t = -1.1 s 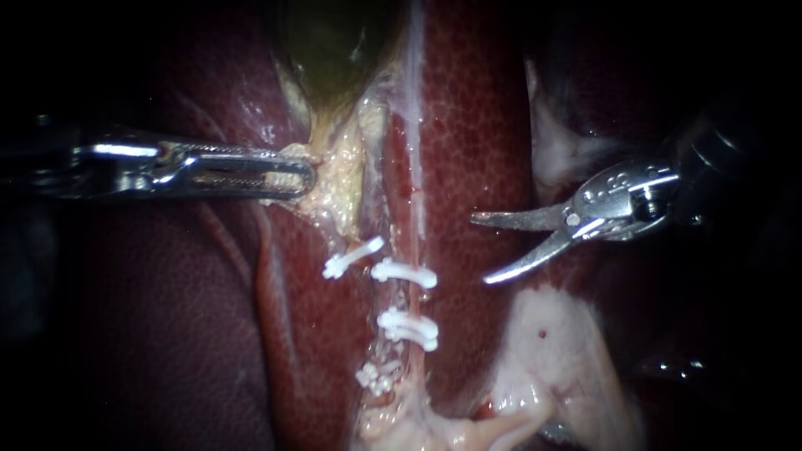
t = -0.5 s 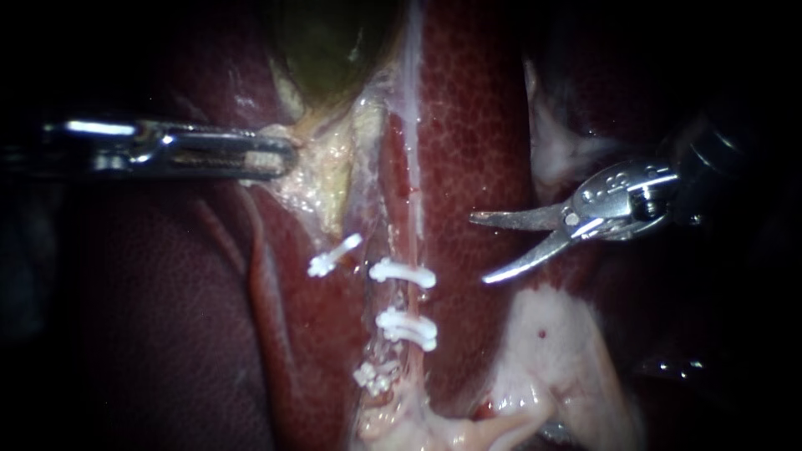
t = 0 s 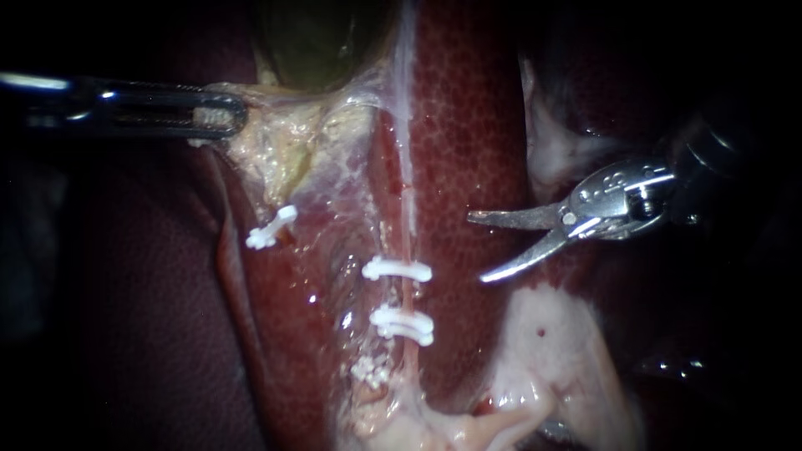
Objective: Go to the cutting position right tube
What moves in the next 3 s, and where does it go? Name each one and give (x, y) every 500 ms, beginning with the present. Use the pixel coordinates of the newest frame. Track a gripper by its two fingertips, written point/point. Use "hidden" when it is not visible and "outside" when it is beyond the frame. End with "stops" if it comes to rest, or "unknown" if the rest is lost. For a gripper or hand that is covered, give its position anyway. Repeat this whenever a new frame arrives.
thin pink tube: (407, 298) (407, 298) (407, 298) (404, 298) (403, 298) (395, 298) (388, 298)
white surgical clip: (397, 269) (397, 269) (397, 269) (392, 271) (391, 274) (382, 277) (372, 280)
pair of white surgical clips: (402, 324) (402, 324) (402, 324) (400, 326) (399, 327) (392, 330) (384, 333)
right gripper: (466, 215)/(480, 279) (446, 242)/(455, 302) (424, 252)/(429, 306) (409, 259)/(409, 314) (388, 274)/(385, 328) (366, 283)/(365, 335) (343, 288)/(344, 339)

